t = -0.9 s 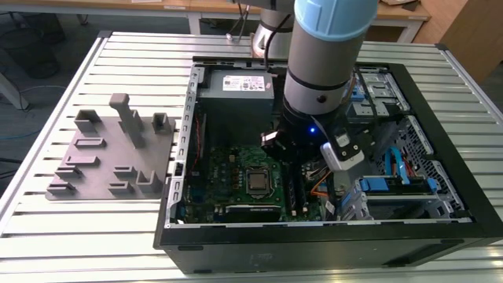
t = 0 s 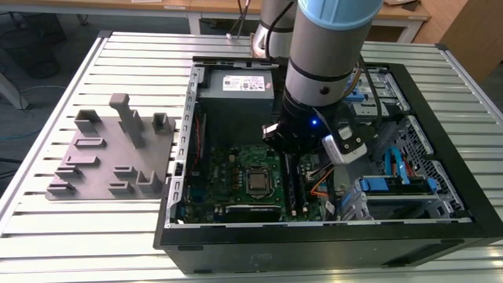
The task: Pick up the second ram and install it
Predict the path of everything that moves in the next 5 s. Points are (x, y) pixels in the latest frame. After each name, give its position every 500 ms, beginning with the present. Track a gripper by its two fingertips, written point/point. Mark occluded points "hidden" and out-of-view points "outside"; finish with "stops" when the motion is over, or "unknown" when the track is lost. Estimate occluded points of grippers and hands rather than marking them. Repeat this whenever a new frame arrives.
gripper: (294, 162)/(293, 162) (294, 161)/(293, 161) (294, 160)/(293, 160) (293, 160)/(293, 160) (292, 157)/(291, 157) (290, 152)/(290, 152) stops

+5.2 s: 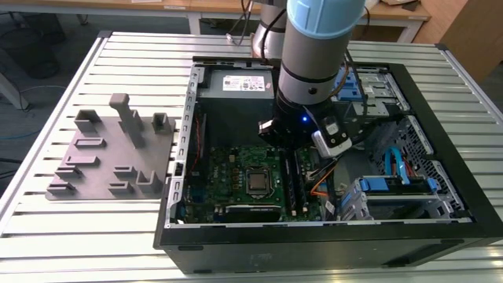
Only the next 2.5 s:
gripper: (288, 157)/(288, 157) (289, 165)/(289, 165) (290, 175)/(290, 175) (290, 180)/(290, 180) (290, 181)/(290, 181) (292, 175)/(292, 175)

